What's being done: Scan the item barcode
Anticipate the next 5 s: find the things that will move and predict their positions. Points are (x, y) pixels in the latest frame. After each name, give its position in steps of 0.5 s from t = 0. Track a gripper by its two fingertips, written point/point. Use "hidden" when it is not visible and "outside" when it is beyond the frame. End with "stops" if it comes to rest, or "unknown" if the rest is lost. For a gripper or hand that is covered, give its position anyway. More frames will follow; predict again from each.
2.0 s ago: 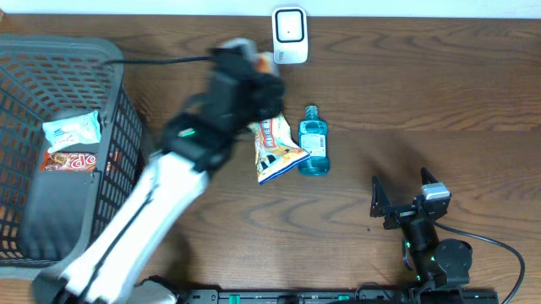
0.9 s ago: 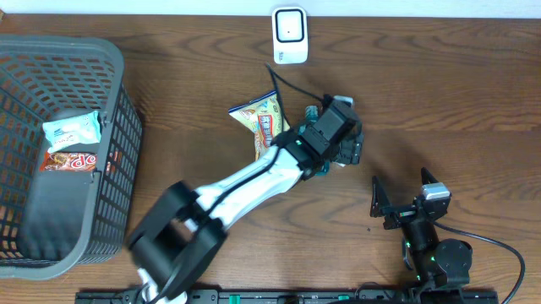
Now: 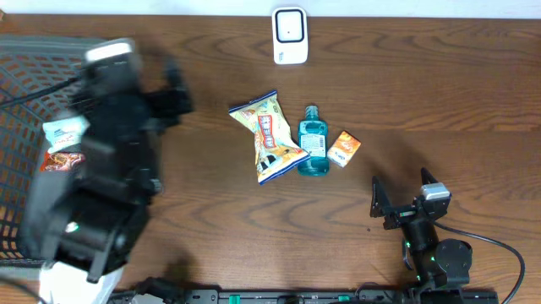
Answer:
red snack bar: (79, 161) (79, 161) (79, 161) (79, 161) (79, 161) (79, 161) (79, 164) (78, 170) (75, 165) (55, 114) (65, 73)
robot's left gripper: (109, 75)/(170, 60) outside/(37, 90) (19, 178)/(26, 130) (36, 181)/(44, 137) (54, 175)/(69, 135) (69, 191)/(85, 155) (71, 183)/(82, 160) (74, 185)/(84, 164) (82, 182)/(83, 181) (23, 131)/(24, 129) (47, 55)/(49, 54)

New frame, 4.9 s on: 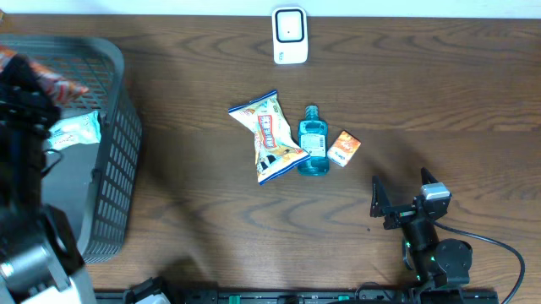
red snack bar: (39, 73) (172, 73) (255, 127) (238, 165) (242, 165) (245, 168) stops
robot's left gripper: (21, 63)/(22, 61) (186, 78)/(188, 78) (255, 129)/(256, 129) (233, 162)/(235, 161) (237, 160)/(240, 157) (226, 142)/(251, 127) (92, 72)/(149, 49) outside (29, 150)/(42, 105) (60, 159)/(67, 119) (67, 160)/(74, 122)

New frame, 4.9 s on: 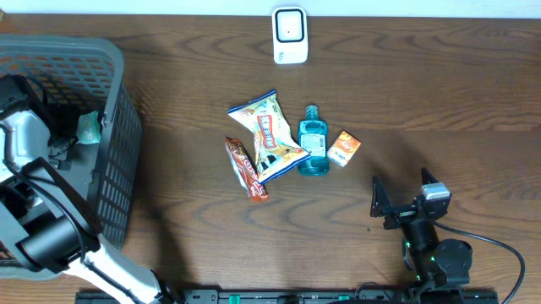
light teal wipes pack: (72, 131) (73, 135) (73, 144) (28, 121) (72, 84) (155, 79) (258, 123) (310, 164) (315, 182) (309, 189) (303, 195)
robot's left gripper: (66, 159)/(73, 121) (70, 153)/(76, 133) (76, 153)/(76, 151) (23, 122)/(23, 119) (40, 77)/(42, 75) (176, 91)/(178, 90) (258, 131)/(261, 131) (305, 171)/(307, 170) (311, 191)/(314, 190) (302, 198)/(305, 198) (288, 207)/(306, 203)

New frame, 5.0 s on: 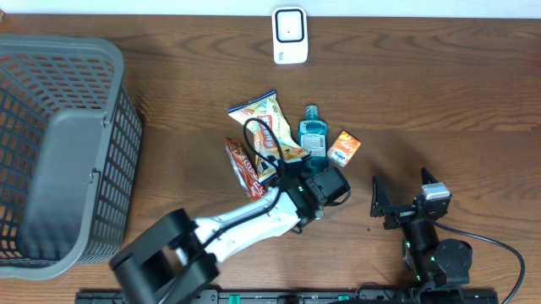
light teal wipes pack: (303, 195) (301, 197) (301, 198) (299, 200) (300, 201) (297, 202) stops
robot's left gripper: (288, 207)/(306, 203) (296, 188)/(297, 187) (295, 193)/(296, 193) (293, 204)/(295, 203) (298, 203)/(300, 203) (298, 203)/(299, 203) (295, 184)/(299, 183) (289, 203)/(292, 202) (281, 194)/(306, 189) (246, 83)/(300, 79) outside

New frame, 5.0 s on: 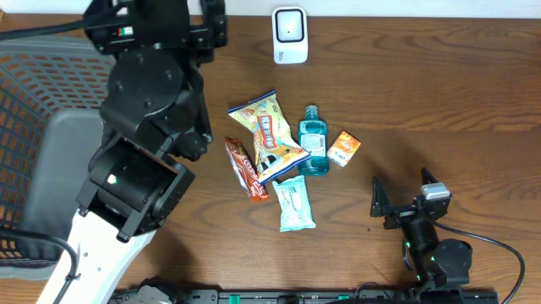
robot's left gripper: outside (84, 6)/(167, 3) (60, 36)/(145, 32) (6, 98)/(95, 86) outside/(93, 224) (59, 264)/(144, 283) (79, 271)/outside outside outside (73, 177)/(150, 193) (114, 157)/(172, 171)
robot's right gripper: (375, 176)/(419, 169) (375, 176)/(419, 169) (375, 176)/(419, 169) (375, 176)/(419, 169) (375, 176)/(419, 169) (375, 176)/(419, 169) (375, 176)/(419, 169) (375, 176)/(419, 169) (375, 176)/(419, 169) (375, 176)/(418, 169) (376, 174)/(408, 173)

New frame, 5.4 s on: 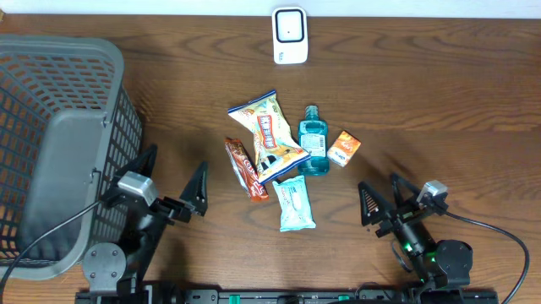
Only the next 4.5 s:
light teal wipes pack: (294, 203) (294, 203) (294, 203) (294, 203) (294, 203) (294, 203) (295, 204) (297, 205) (298, 205) (306, 204)
robot's left gripper: (158, 145)/(203, 161) (171, 155)/(211, 168) (178, 169)/(216, 178) (184, 190)/(219, 194) stops
robot's right gripper: (361, 183)/(389, 175) (354, 189)/(380, 178) (350, 191)/(376, 181) (346, 193)/(374, 186) (321, 190)/(357, 181) (298, 205)/(338, 196) (279, 188)/(321, 180) (275, 202)/(309, 193) (292, 206)/(314, 200) (301, 203)/(318, 198)

